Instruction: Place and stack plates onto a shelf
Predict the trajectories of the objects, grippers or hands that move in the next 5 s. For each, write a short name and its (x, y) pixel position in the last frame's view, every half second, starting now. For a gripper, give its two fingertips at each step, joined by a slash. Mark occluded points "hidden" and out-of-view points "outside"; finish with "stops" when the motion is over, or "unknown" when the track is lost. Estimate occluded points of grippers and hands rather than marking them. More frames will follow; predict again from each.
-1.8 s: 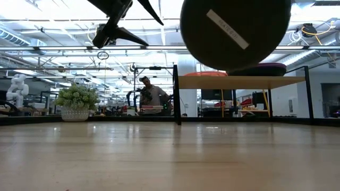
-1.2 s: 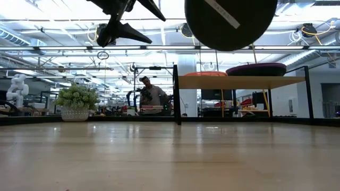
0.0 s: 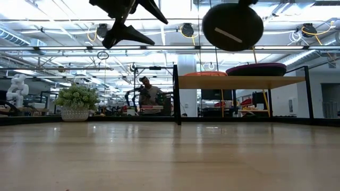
dark green plate: (233, 27) (248, 41) (251, 50) (253, 54) (256, 58) (255, 59) (256, 67) stops
robot's left gripper: (155, 43)/(167, 23) (155, 44)/(167, 24) (155, 44)/(167, 24) (155, 44)/(167, 25) (155, 44)/(167, 25) (155, 44)/(167, 24) (155, 44)/(167, 24) (157, 42)/(168, 21) outside outside outside
robot's right gripper: (235, 10)/(235, 10) (250, 31)/(250, 31) (252, 40)/(252, 40) (253, 47)/(253, 47) (255, 51)/(255, 51) (252, 54)/(252, 54) (255, 47)/(256, 48) (247, 16)/(247, 19) outside outside (229, 15)/(229, 15)

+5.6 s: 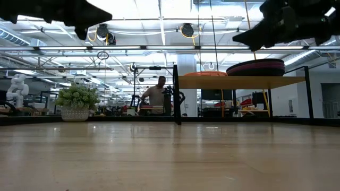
robot's left gripper: (113, 16)/(113, 16) (107, 35)/(107, 35) (96, 37)/(96, 37) (91, 44)/(91, 44) (88, 47)/(88, 47) (88, 48)/(88, 48) (88, 50)/(88, 50) (88, 50)/(88, 50) (81, 44)/(81, 44) (80, 36)/(80, 36) (78, 43)/(78, 43)
robot's right gripper: (234, 36)/(234, 36) (244, 60)/(244, 60) (254, 65)/(254, 65) (259, 63)/(259, 63) (262, 61)/(262, 61) (272, 59)/(272, 59) (273, 57)/(273, 57) (273, 51)/(273, 51) stops

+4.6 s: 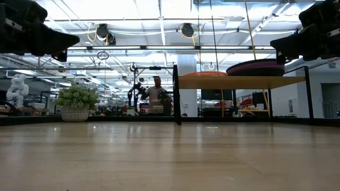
robot's left gripper: (78, 38)/(78, 38) (78, 43)/(78, 43) (79, 47)/(79, 47) stops

